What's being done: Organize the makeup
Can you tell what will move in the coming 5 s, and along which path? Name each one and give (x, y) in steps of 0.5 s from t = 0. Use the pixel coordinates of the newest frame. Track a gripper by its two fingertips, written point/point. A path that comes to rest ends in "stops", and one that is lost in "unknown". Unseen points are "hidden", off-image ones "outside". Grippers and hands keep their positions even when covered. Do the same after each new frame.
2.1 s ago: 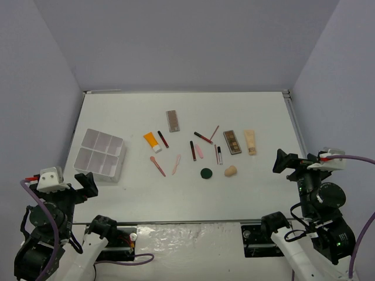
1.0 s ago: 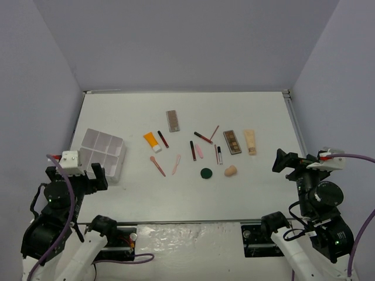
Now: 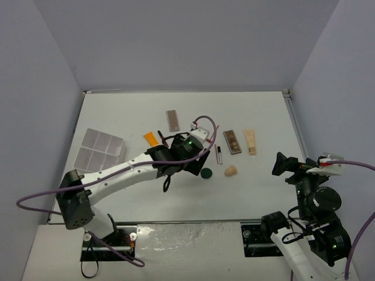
dark green round puff: (206, 173) hidden hidden hidden hidden hidden hidden (119, 144) (119, 147) (117, 149) (117, 150)
robot's left gripper: (183, 156)/(199, 165) (207, 169)/(218, 177) (209, 174)/(216, 179) (209, 175)/(214, 178) (209, 176)/(209, 176) (179, 139)/(179, 139) (117, 138)/(117, 138) (122, 143)/(122, 143) (114, 143)/(119, 142) (143, 136)/(152, 138) (212, 157)/(221, 163)
robot's right gripper: (279, 153)/(304, 158) (279, 154)/(305, 159) (280, 155)/(305, 160) (280, 156)/(305, 161) (280, 156)/(305, 161) (280, 156)/(305, 161) (281, 157)/(306, 162) (281, 157)/(306, 162) (281, 158)/(306, 162) (273, 148)/(298, 153) (274, 149)/(300, 154)

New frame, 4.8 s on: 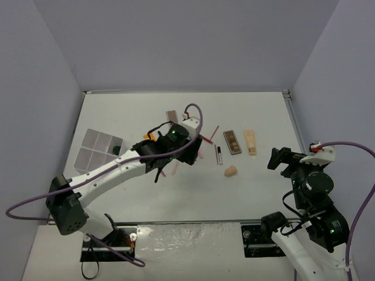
beige makeup sponge: (230, 171) hidden hidden hidden hidden (115, 146) (116, 148) (116, 149) (117, 151) (117, 151) hidden
robot's left gripper: (188, 150)/(197, 155) (227, 169)/(234, 175) (230, 169)/(236, 174) (227, 168)/(227, 169) (158, 136)/(159, 136) (116, 141)/(117, 141) (115, 145)/(117, 145) (114, 145)/(119, 145) (113, 146)/(121, 146) (124, 142)/(138, 140) (161, 152)/(174, 153)
robot's right gripper: (274, 148)/(299, 153) (279, 152)/(304, 156) (280, 153)/(305, 158) (279, 153)/(304, 158) (278, 154)/(303, 158) (277, 154)/(302, 157) (276, 154)/(301, 157) (276, 155)/(301, 158) (276, 155)/(301, 158) (269, 148)/(294, 151) (266, 147)/(292, 149)

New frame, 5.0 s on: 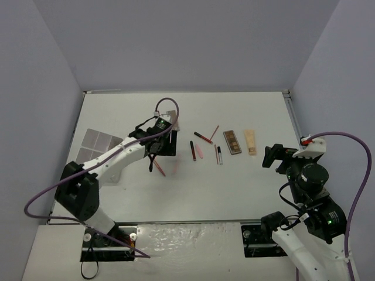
slim pink applicator: (176, 164) (176, 164) (176, 164) (175, 166) (146, 159) hidden hidden hidden hidden (111, 163) (111, 163)
robot's left gripper: (160, 152)/(172, 152) (175, 156)/(185, 157) (176, 158)/(184, 159) (181, 159)/(182, 159) (164, 148)/(166, 148) (108, 148)/(109, 148) (103, 151)/(105, 150) (100, 154)/(106, 151) (143, 140)/(157, 136) (193, 143)/(204, 141) (197, 148)/(205, 147)
robot's right gripper: (266, 147)/(292, 149) (271, 149)/(296, 152) (272, 152)/(297, 154) (273, 153)/(298, 156) (274, 155)/(299, 157) (275, 156)/(300, 158) (275, 158)/(300, 159) (275, 158)/(300, 159) (273, 156)/(298, 158) stops

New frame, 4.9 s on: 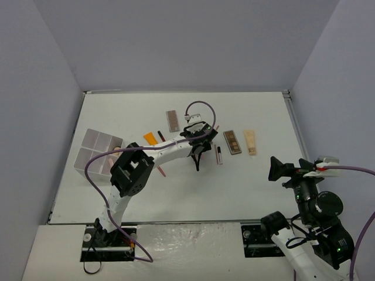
dark red lip gloss with black cap: (193, 150) (186, 152) (179, 153) (171, 155) stops
robot's left gripper: (197, 148)/(205, 146) (197, 152)/(203, 150) (199, 152)/(201, 151) (186, 147)/(188, 147) (121, 153)/(123, 153) (110, 162)/(112, 161) (110, 163)/(111, 163) (109, 162)/(115, 161) (115, 154)/(126, 150) (158, 148)/(169, 145) (167, 156)/(173, 154)

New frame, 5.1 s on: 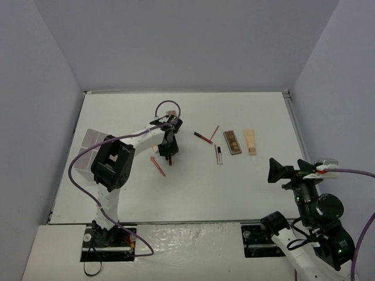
dark red lip gloss with black cap: (169, 155) (168, 152) hidden hidden hidden hidden hidden hidden hidden hidden (105, 138)
robot's left gripper: (168, 155)/(173, 154) (169, 152)/(170, 152) (119, 129)/(120, 129) (103, 130)/(104, 129) (101, 133)/(107, 132) (114, 124)/(124, 121) (151, 138)/(160, 134) (161, 138)/(167, 135) (158, 143)/(164, 141) (160, 141)/(162, 141) (139, 126)/(140, 126)

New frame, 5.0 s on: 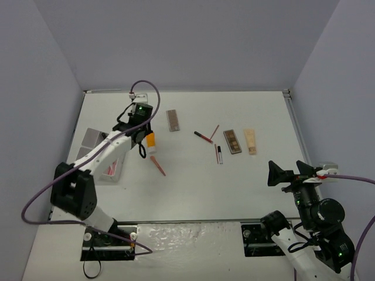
clear tube with black cap: (220, 155) (220, 155) (220, 155) (220, 155) (220, 155) (220, 155) (220, 155) hidden (184, 150) (178, 149) (166, 149)
thin pink pencil: (216, 154) (216, 154) (216, 154) (216, 154) (216, 154) (216, 154) (216, 154) (210, 153) hidden (208, 153) hidden
robot's left gripper: (142, 128)/(143, 128) (104, 132)/(105, 132) (103, 135)/(106, 134) (101, 135)/(109, 134) (103, 121)/(125, 117) (110, 144)/(131, 141) (112, 144)/(133, 141) (116, 144)/(136, 142) (155, 142)/(170, 142) (174, 140)/(183, 140) (179, 141)/(180, 141)
robot's right gripper: (270, 161)/(294, 161) (270, 161)/(294, 161) (269, 161)/(293, 160) (261, 150)/(286, 148) (225, 144)/(242, 143) (217, 156)/(226, 156) (218, 157)/(222, 157) (220, 157)/(222, 157) (190, 149)/(191, 148) (178, 156)/(179, 155) (176, 154)/(177, 153)

